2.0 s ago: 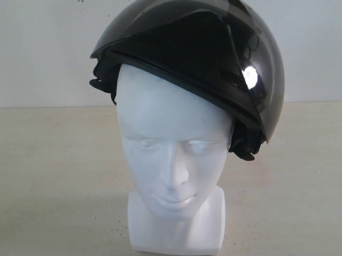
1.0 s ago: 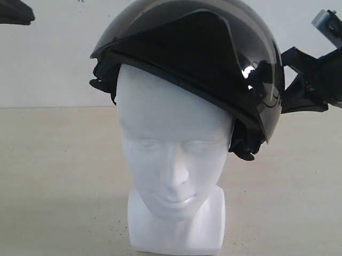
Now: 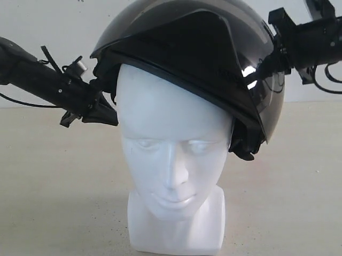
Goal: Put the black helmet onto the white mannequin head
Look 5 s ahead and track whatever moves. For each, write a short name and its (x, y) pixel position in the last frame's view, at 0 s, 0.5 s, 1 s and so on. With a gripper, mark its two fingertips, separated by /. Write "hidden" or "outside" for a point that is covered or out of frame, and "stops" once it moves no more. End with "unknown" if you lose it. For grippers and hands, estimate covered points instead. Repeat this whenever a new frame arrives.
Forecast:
black helmet with tinted visor: (191, 70) (191, 70) (191, 70) (191, 70) (191, 71) (187, 74) (183, 79) (179, 84) (177, 88) (176, 90) (177, 92)
left gripper: (118, 121)/(116, 123) (129, 121)/(126, 123) (131, 117)/(129, 120) (134, 114)/(131, 116) (136, 111)/(134, 113) (136, 111)/(134, 113) (134, 111)/(131, 113) (119, 78)/(117, 79) (97, 22)/(94, 23) outside outside
right gripper: (245, 78)/(248, 82) (243, 0)/(246, 0) (228, 0)/(231, 0) (214, 0)/(217, 1) (200, 0)/(203, 1) (189, 0)/(192, 0) (176, 0)/(179, 1) (164, 0)/(167, 3) (155, 1)/(157, 6) (150, 3)/(153, 9) (148, 6)/(151, 13)

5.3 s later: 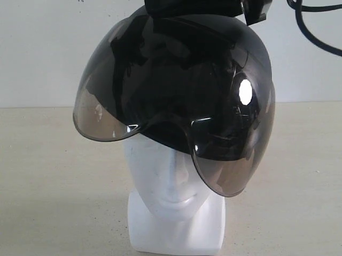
black helmet with tinted visor: (177, 92) (178, 92) (180, 91) (180, 90) (181, 85) (182, 80) (181, 78) (178, 78) (180, 83) (181, 91) (182, 99)
left gripper: outside (128, 16)/(125, 22) (127, 19)/(123, 25) (119, 30)/(115, 35) (108, 45)/(104, 50) (96, 65)/(92, 71) (87, 61)/(83, 67) (95, 22)/(91, 28) (110, 23)/(106, 29) (112, 50)/(108, 59) (111, 77)/(106, 85)
right gripper: (146, 7)/(150, 14) (147, 0)/(150, 0) (266, 2)/(269, 9) (263, 69)/(266, 75) (263, 77)/(266, 83) (262, 52)/(265, 59) (261, 35)/(264, 43) (244, 15)/(247, 23) (219, 11)/(222, 19) (209, 28)/(212, 37) (201, 48)/(204, 57)

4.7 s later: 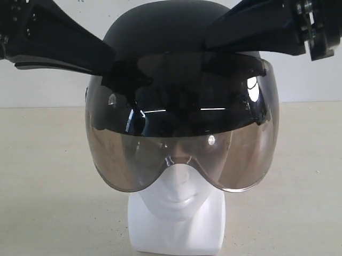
black helmet with tinted visor: (182, 95) (182, 99) (176, 102) (175, 104) (178, 104) (179, 104) (179, 103) (176, 105) stops
left gripper: (113, 61)/(108, 69) (108, 91)/(103, 99) (108, 80)/(103, 89) (114, 59)/(110, 68) (117, 67)/(114, 74) (117, 82)/(113, 90) (116, 93)/(113, 100) (111, 88)/(108, 96) (95, 70)/(91, 78) (81, 55)/(77, 64) outside
right gripper: (206, 37)/(209, 46) (202, 50)/(205, 60) (203, 58)/(206, 68) (203, 65)/(206, 75) (205, 74)/(208, 85) (207, 88)/(211, 98) (213, 100)/(218, 111) (221, 98)/(225, 109) (238, 82)/(242, 93) (251, 69)/(255, 81) outside

